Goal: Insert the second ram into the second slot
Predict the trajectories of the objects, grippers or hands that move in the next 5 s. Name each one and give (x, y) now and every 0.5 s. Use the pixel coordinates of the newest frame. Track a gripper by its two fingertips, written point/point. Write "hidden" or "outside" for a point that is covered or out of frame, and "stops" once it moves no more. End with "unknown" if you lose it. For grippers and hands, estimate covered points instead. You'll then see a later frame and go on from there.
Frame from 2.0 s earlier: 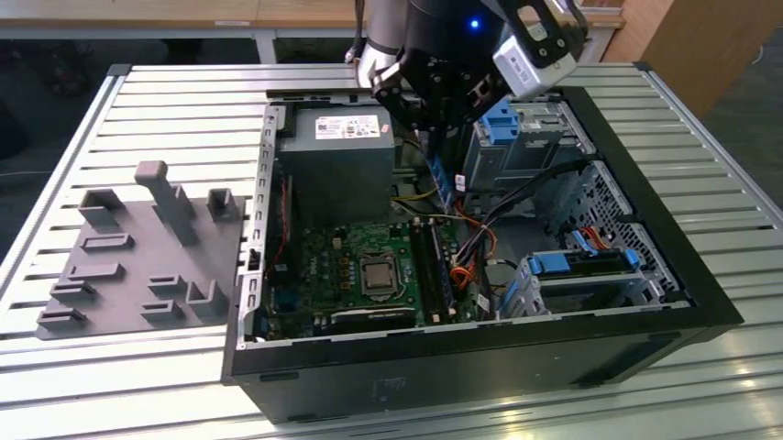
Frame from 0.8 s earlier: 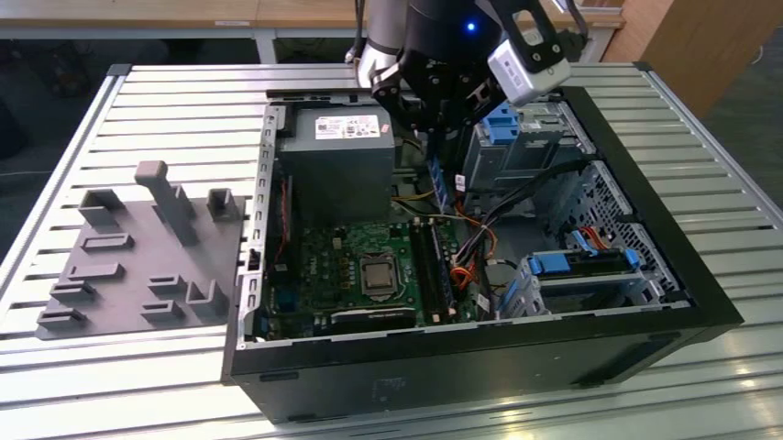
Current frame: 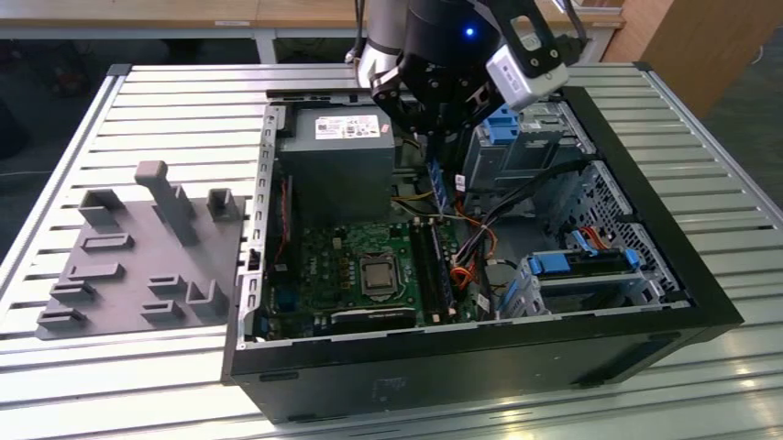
blue RAM stick: (434, 169) (433, 170) (433, 172) (433, 173) (433, 174) (433, 176) (433, 179) (432, 181) (432, 184) (431, 188) (431, 191)
robot gripper: (429, 161)/(437, 160) (429, 163)/(437, 162) (429, 164)/(437, 163) (429, 165)/(437, 164) (429, 167)/(437, 166) (429, 169)/(437, 168) (429, 172)/(436, 171) (429, 175)/(436, 174) (428, 178)/(436, 177) (428, 181)/(435, 180) (427, 185)/(434, 183)

